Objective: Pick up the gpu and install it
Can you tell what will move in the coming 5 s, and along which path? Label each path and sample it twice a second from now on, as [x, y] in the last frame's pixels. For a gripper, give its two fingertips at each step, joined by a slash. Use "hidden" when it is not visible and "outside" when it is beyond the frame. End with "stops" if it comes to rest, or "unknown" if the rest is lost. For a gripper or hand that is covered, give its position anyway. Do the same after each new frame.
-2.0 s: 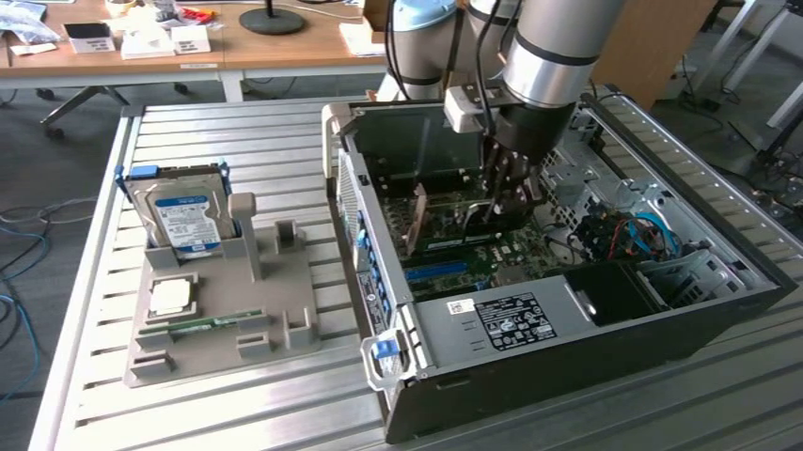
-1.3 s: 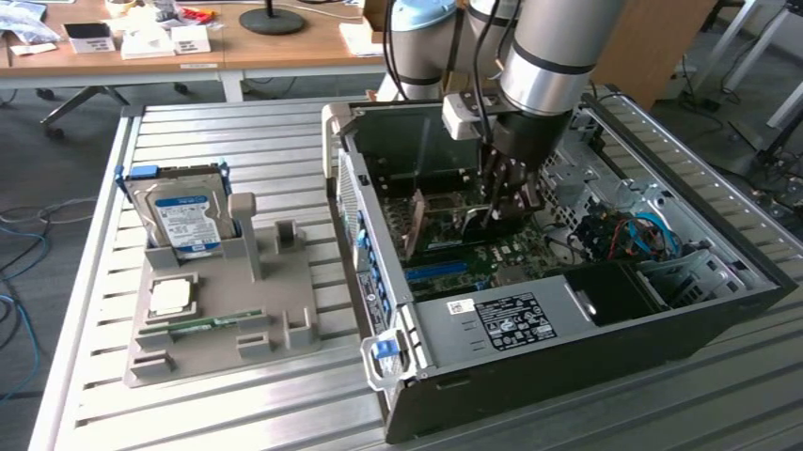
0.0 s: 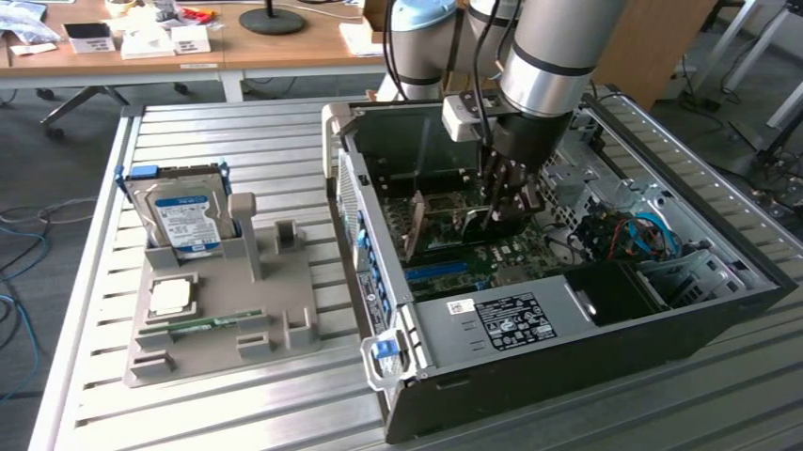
graphics card: [464, 227] [464, 228] [460, 230] [458, 232] [458, 232] [458, 233] [459, 234] [458, 235] [455, 237] stops
gripper: [486, 216]/[491, 227] [486, 217]/[491, 227] [481, 219]/[486, 230] [481, 221]/[485, 231] [481, 221]/[485, 231] [481, 222]/[485, 232] [481, 223]/[486, 233] [481, 225]/[485, 235] [477, 226]/[482, 236] [474, 229]/[478, 240] [471, 232]/[475, 242]

